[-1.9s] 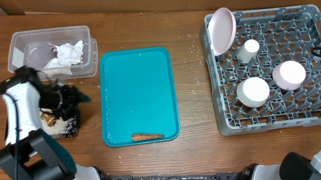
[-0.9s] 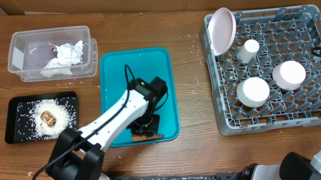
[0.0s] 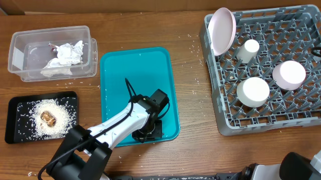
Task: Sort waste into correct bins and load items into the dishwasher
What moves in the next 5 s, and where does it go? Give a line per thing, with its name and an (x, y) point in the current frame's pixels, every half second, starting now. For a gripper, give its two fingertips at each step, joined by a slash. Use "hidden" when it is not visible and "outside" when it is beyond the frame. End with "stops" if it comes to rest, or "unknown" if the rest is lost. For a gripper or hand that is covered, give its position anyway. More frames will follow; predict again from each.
orange carrot: hidden hidden (150, 112) (149, 112) (149, 114) (148, 112) (128, 102) (86, 95) (61, 96) (57, 98) (59, 100)
robot's left gripper: (150, 139)/(150, 139) (150, 127)/(150, 127) (149, 109)/(152, 108) (143, 112)/(159, 99) (145, 118)/(155, 106) (146, 112)/(148, 110) (130, 113)/(131, 111) (81, 95)/(82, 93) (57, 100)/(57, 97) (53, 102)/(54, 97) (55, 109)/(57, 102)

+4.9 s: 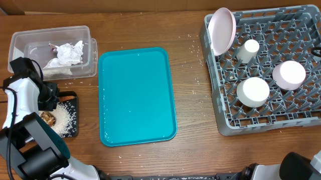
robot's left gripper: (54, 106)/(55, 99) (51, 108)/(54, 98) (62, 135)/(66, 120) (71, 158)/(78, 127) (69, 156)/(77, 125) (80, 93)/(102, 82) (87, 102)/(108, 95) (87, 108)/(108, 103) (84, 107)/(110, 104) stops

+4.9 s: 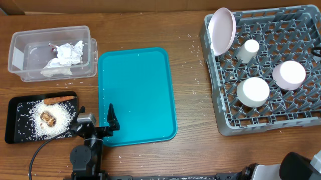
robot's right gripper: outside outside outside outside (282, 61)/(310, 75) (248, 91)/(277, 91) (240, 93)/(268, 92) (241, 96)/(268, 96) (238, 99)/(263, 100) stops

